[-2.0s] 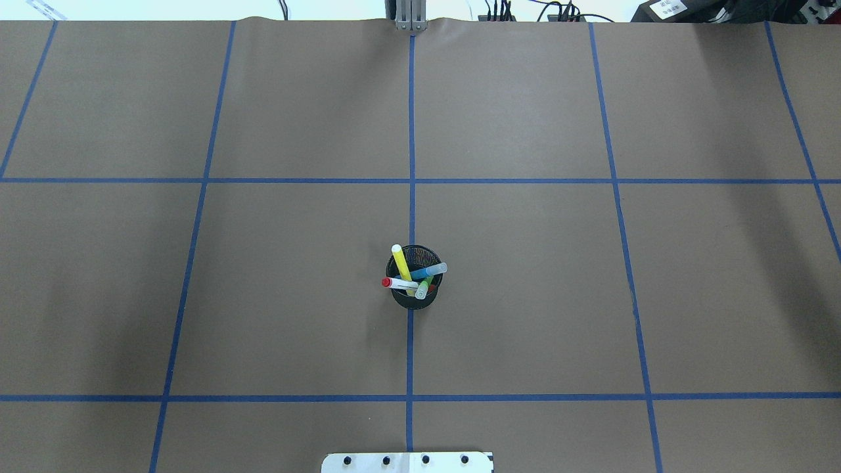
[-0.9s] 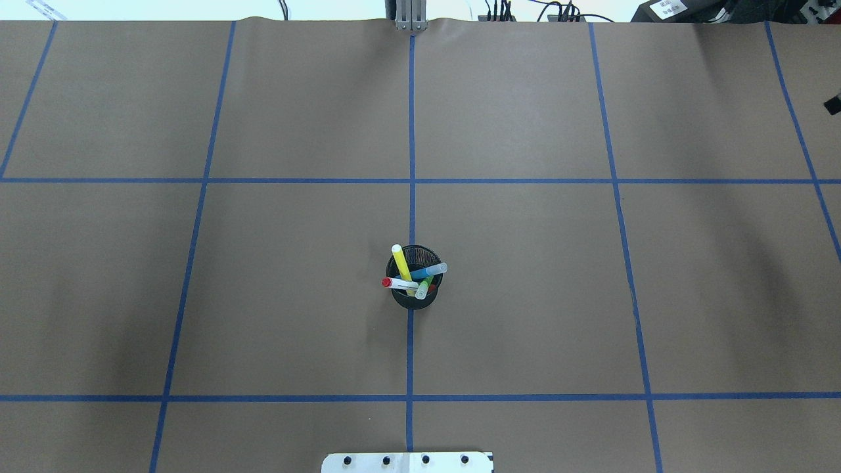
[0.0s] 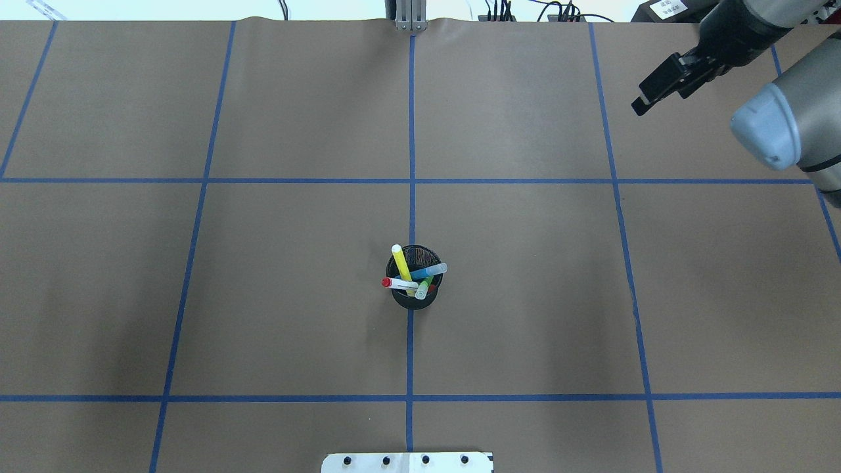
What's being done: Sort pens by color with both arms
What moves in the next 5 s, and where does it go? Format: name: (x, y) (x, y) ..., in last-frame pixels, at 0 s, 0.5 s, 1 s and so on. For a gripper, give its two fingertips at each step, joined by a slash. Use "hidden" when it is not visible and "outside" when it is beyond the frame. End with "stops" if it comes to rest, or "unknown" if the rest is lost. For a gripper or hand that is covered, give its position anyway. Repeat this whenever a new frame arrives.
robot's right gripper: (634, 113)/(675, 97) (556, 143)/(598, 136) (509, 160)/(550, 160) (452, 183)/(497, 183) (427, 216)/(472, 215) (418, 246)/(460, 245) (419, 263)/(457, 262) (425, 272)/(457, 270) (431, 275)/(457, 274) (428, 283)/(454, 282) (427, 284)/(451, 282)

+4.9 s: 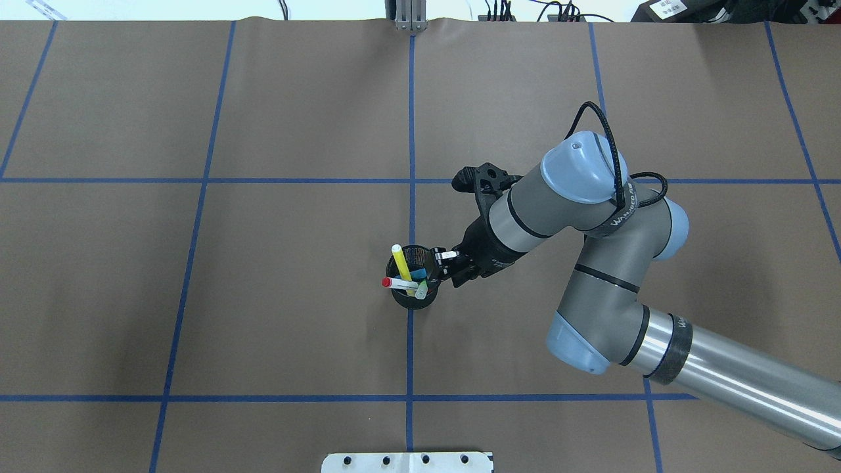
robot's right gripper: (427, 284)/(451, 283) (426, 278)/(450, 277) (428, 270)/(449, 270) (427, 272)/(448, 271) (426, 273)/(444, 273) (425, 274)/(441, 273) (424, 274)/(441, 273) (424, 272)/(441, 272) (421, 269)/(438, 268) stops

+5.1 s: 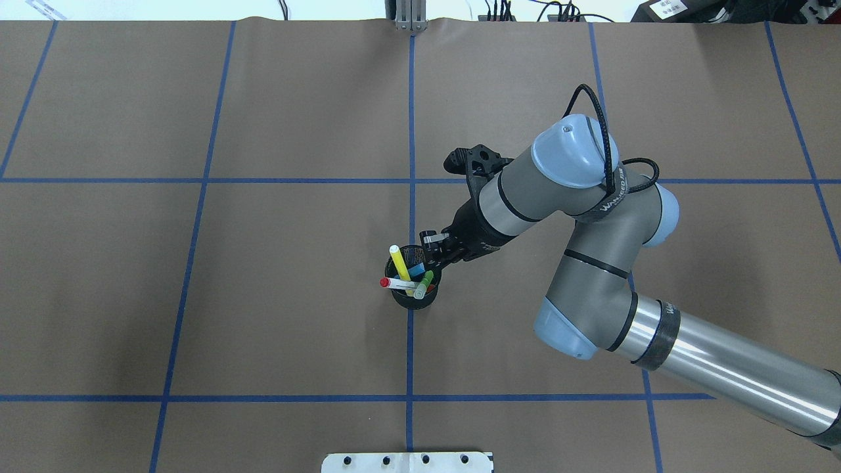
blue pen: (420, 268) (419, 267) (424, 260) (440, 236) (455, 199) (463, 162) (463, 149) (461, 159) (460, 173) (461, 179) (462, 183)
robot's right gripper: (425, 266)/(434, 266) (424, 265)/(432, 265) (431, 256)/(440, 256) (455, 236)/(463, 237) (471, 190)/(480, 191) (474, 156)/(483, 158) (466, 149)/(475, 151) (462, 151)/(471, 152) (459, 163)/(468, 164) (453, 166)/(465, 167) (443, 170)/(468, 171)

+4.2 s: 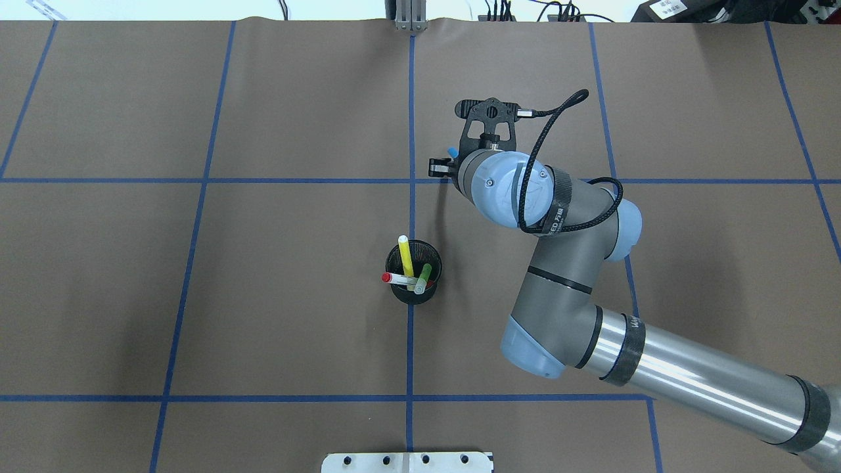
robot's left gripper: outside outside outside/(32, 137) (109, 147)/(152, 143) (221, 159)/(270, 152) (298, 212)/(349, 207) (336, 252)/(385, 250) (355, 250)/(399, 249) (363, 263)/(403, 261) (371, 277)/(406, 277) (376, 280)/(405, 279)
robot's right gripper: (457, 165)/(466, 166) (450, 167)/(465, 167) (442, 173)/(471, 174) (471, 161)/(509, 164) (505, 145)/(544, 148) (509, 142)/(552, 144) (515, 138)/(557, 140) stops

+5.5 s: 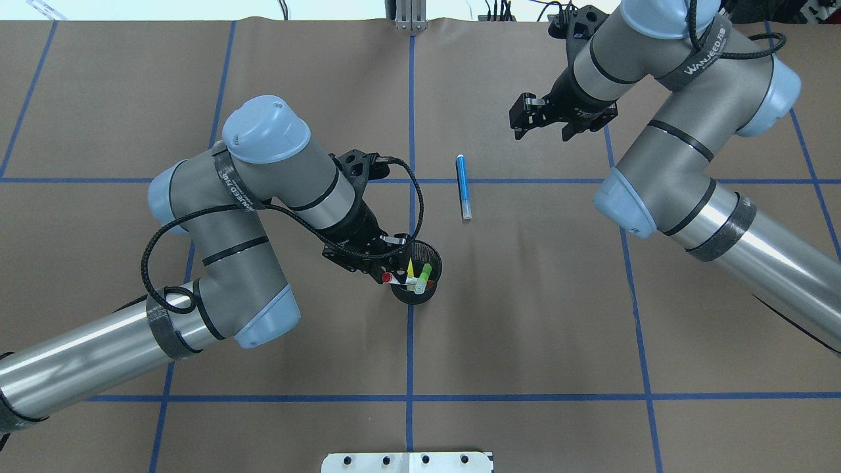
white marker with red cap: (409, 281) (409, 281) (408, 279) (408, 280) (407, 272) (399, 248) (387, 201) (402, 165) (417, 148) (428, 150) (431, 144)
robot's left gripper: (384, 279)/(406, 279) (386, 279)/(403, 279) (389, 280)/(401, 280) (392, 282)/(402, 282) (394, 284)/(404, 284) (376, 249)/(386, 247) (364, 200)/(374, 197) (384, 158)/(395, 153) (410, 159)/(420, 155) (425, 156)/(434, 153) (427, 147)/(437, 144)
robot's right gripper: (518, 136)/(561, 137) (517, 136)/(561, 137) (517, 136)/(561, 137) (518, 137)/(562, 138) (519, 137)/(563, 139) (519, 137)/(563, 138) (518, 138)/(562, 139) (521, 137)/(566, 139) (531, 126)/(579, 129) (534, 121)/(585, 125) (535, 120)/(586, 125)

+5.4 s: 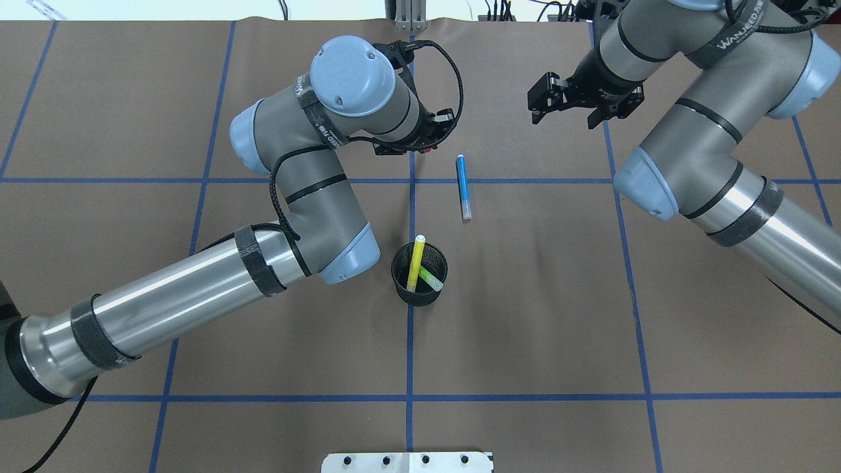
white marker with red cap: (428, 142) (432, 155) (436, 176) stops
robot's left gripper: (423, 148)/(432, 144) (427, 157)/(436, 155) (429, 172)/(441, 169) (428, 170)/(446, 166) (383, 163)/(400, 160) (322, 150)/(339, 149) (282, 144)/(297, 142) (263, 139)/(278, 138) stops
robot's right gripper: (535, 120)/(586, 125) (535, 120)/(586, 125) (534, 119)/(585, 124) (530, 119)/(582, 123) (510, 124)/(561, 128) (469, 137)/(521, 138) (423, 195)/(475, 187) (402, 244)/(453, 234) (408, 258)/(453, 249) (414, 265)/(453, 257) (420, 281)/(457, 271)

